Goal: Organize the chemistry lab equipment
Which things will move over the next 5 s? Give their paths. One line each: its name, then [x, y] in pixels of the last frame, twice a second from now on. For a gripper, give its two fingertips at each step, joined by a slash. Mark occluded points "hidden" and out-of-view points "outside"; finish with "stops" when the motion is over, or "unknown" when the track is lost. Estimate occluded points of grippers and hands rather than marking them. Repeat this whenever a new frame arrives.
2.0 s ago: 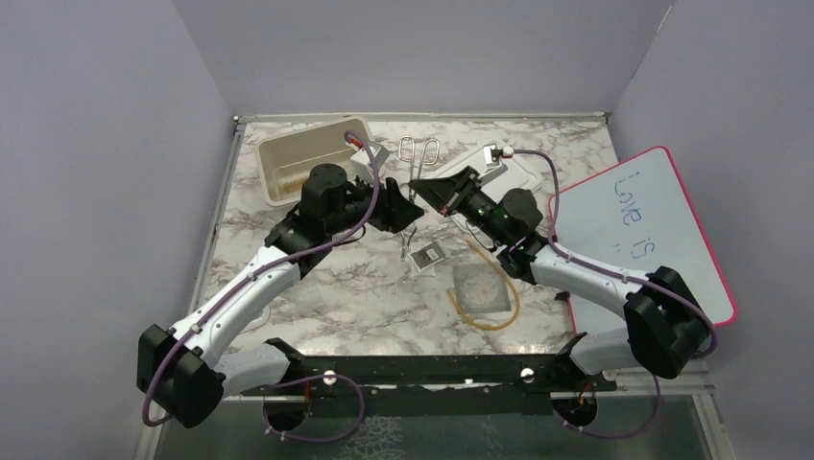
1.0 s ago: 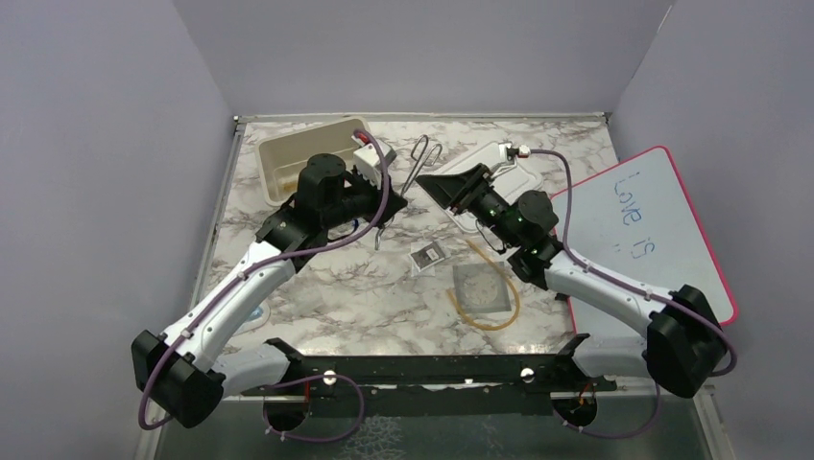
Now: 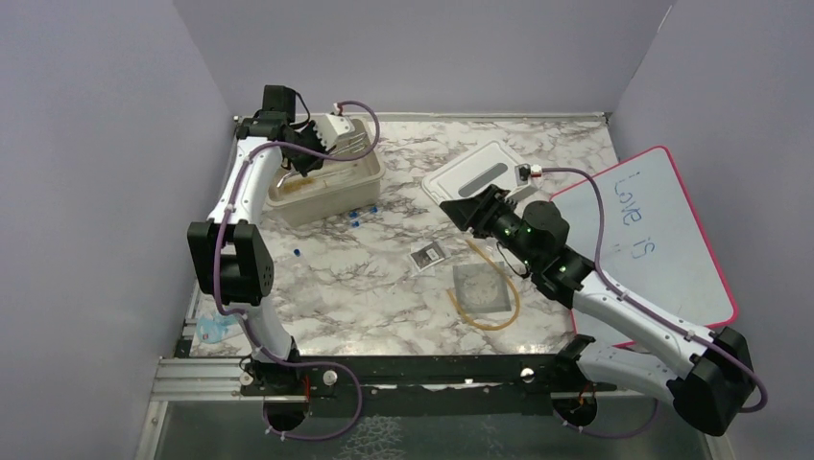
clear plastic pipette: [469, 238] [469, 238] [469, 238] [469, 238] [469, 238] [469, 238] [463, 231] [456, 223] [447, 217] [434, 217] [432, 216]
robot's left gripper: [321, 165]/[322, 166] [323, 185]/[323, 186] [330, 196]/[330, 197] [325, 166]/[328, 174] [333, 128]/[339, 142] [381, 146]/[394, 163] [389, 193]/[402, 198] [394, 204]/[406, 205] [401, 209]/[416, 203] [418, 216]/[423, 214] [418, 216]/[420, 216]
robot's right gripper: [443, 203]/[454, 205] [435, 203]/[446, 206] [433, 205]/[445, 208] [432, 208]/[445, 211] [449, 224]/[469, 229] [482, 230]/[503, 236] [481, 239]/[488, 241] [479, 228]/[480, 228] [447, 222]/[447, 222] [440, 225]/[440, 225] [438, 228]/[443, 226]

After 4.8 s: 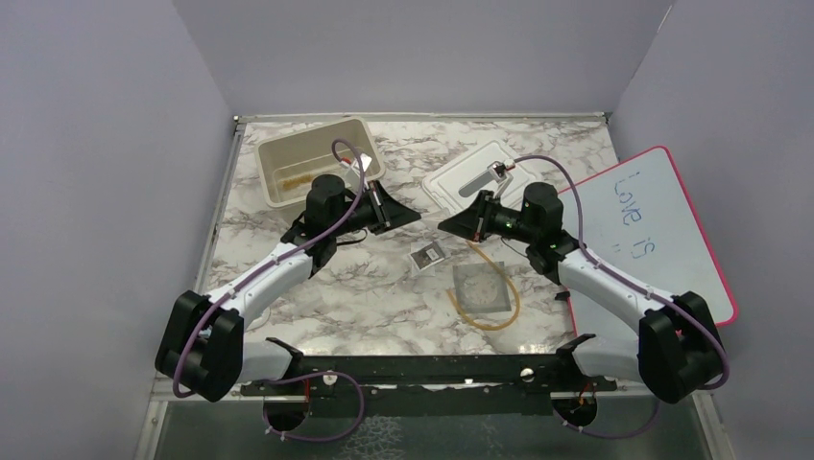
clear plastic pipette: [432, 216] hidden hidden [320, 165] stops
robot's left gripper: [419, 216]/[420, 215] [395, 192]/[396, 192] [298, 172]/[300, 171] [291, 189]/[293, 188] [283, 186]/[292, 184] [275, 151]/[293, 146] [296, 163]/[330, 159] [291, 161]/[326, 155] [401, 215]/[420, 221] [445, 268]/[457, 273] [458, 282]/[463, 285]
robot's right gripper: [440, 225]/[440, 225] [444, 225]/[453, 224] [449, 227]/[460, 227] [452, 230]/[463, 231] [460, 233]/[473, 236] [483, 241]/[500, 246] [489, 255]/[508, 258] [482, 259]/[501, 261] [465, 256]/[479, 257] [491, 246]/[507, 251] [493, 254]/[509, 260]

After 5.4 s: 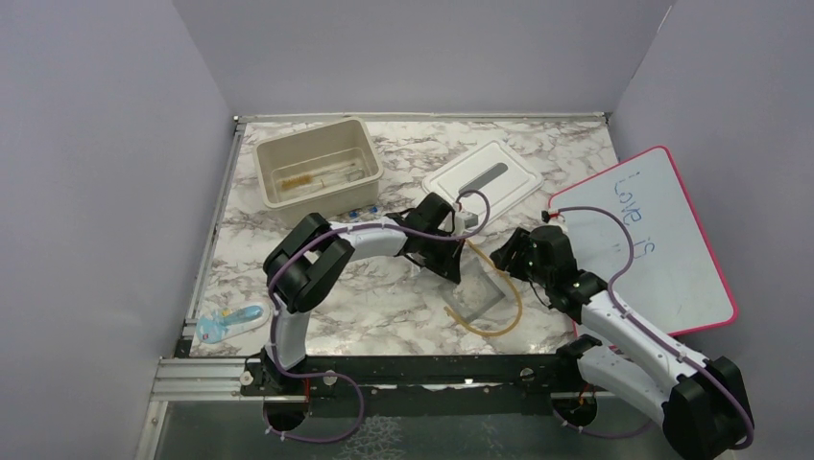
square wire gauze: [473, 292] [419, 236] [364, 180] [339, 158] [341, 165] [344, 173] stops
yellow rubber tubing: [491, 299] [491, 299] [491, 299] [491, 299] [491, 299] [491, 299] [491, 299] [491, 299] [487, 297] [479, 277] [468, 254]
robot's left gripper: [460, 281]/[460, 281] [450, 244]/[450, 244] [384, 166]/[384, 166] [303, 151]/[303, 151] [329, 164]/[329, 164] [330, 170]/[334, 167] [311, 155]/[326, 149] [383, 162]/[402, 167] [424, 219]/[440, 228] [416, 214]/[433, 223] [434, 208]/[447, 220]
robot's right gripper: [494, 254]/[509, 260] [493, 239]/[508, 246] [490, 240]/[505, 246] [487, 242]/[502, 249] [486, 244]/[501, 250] [485, 250]/[501, 257] [500, 264]/[519, 272] [511, 288]/[528, 296] [516, 298]/[518, 299] [506, 261]/[506, 261] [478, 222]/[478, 222]

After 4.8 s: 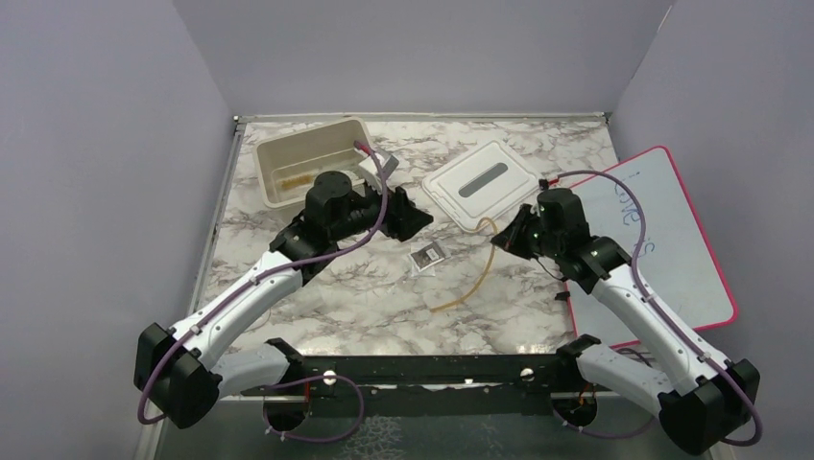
yellow rubber tubing: [474, 264] [460, 242] [464, 224] [452, 240] [452, 237] [447, 239] [411, 211] [360, 182] [309, 153] [312, 127] [310, 147]
robot's left gripper: [418, 206]/[434, 217] [457, 228]/[468, 238] [466, 223]/[472, 228] [463, 214]/[473, 224] [469, 221]/[469, 221] [459, 212]/[459, 212] [389, 140]/[389, 140] [323, 122]/[323, 122] [289, 114]/[289, 114] [295, 111]/[295, 111] [287, 147]/[287, 147]
robot's right gripper: [494, 240]/[494, 240] [467, 208]/[467, 208] [463, 205]/[463, 205] [463, 205]/[463, 205] [462, 204]/[462, 204] [461, 202]/[468, 206] [475, 200]/[485, 204] [477, 204]/[487, 209] stops

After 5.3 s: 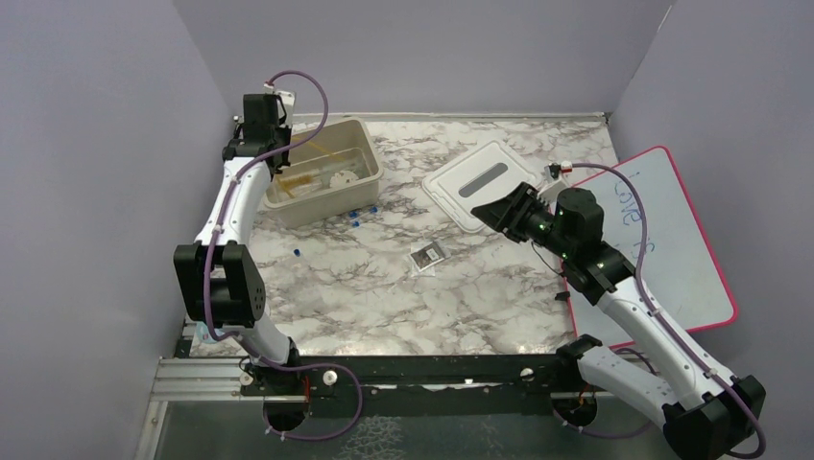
small bag with black label: [427, 255] [427, 255] [427, 255] [427, 255] [427, 255] [427, 255] [427, 255] [426, 252] [422, 241] [398, 204] [339, 159]
robot's left gripper: [274, 156]/[274, 156] [286, 155]/[287, 155] [274, 153]/[291, 154] [315, 133]/[338, 136] [392, 193]/[412, 202] [427, 238]/[444, 250] [426, 245]/[437, 253] [431, 247]/[432, 248] [428, 235]/[429, 235] [403, 192]/[403, 193] [332, 143]/[332, 143]
robot's right gripper: [474, 209]/[484, 215] [473, 211]/[483, 217] [473, 211]/[483, 217] [464, 232]/[476, 237] [456, 260]/[468, 268] [460, 269]/[471, 278] [466, 266]/[477, 275] stops

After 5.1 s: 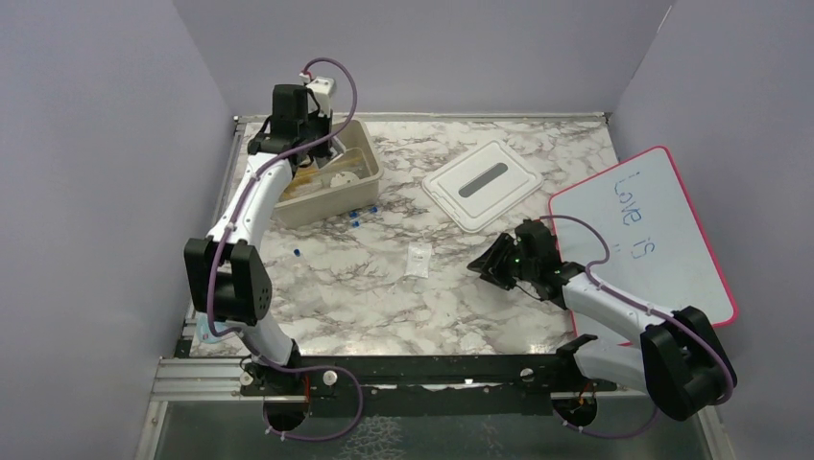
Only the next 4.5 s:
robot's left gripper: [331, 143]/[332, 143] [347, 160]/[350, 161] [347, 141]/[365, 148] [392, 202]/[417, 211] [409, 257]/[427, 260] [418, 257]/[426, 258] [420, 255]/[420, 255] [411, 260]/[429, 267] [413, 265]/[426, 270] [419, 265]/[419, 265]

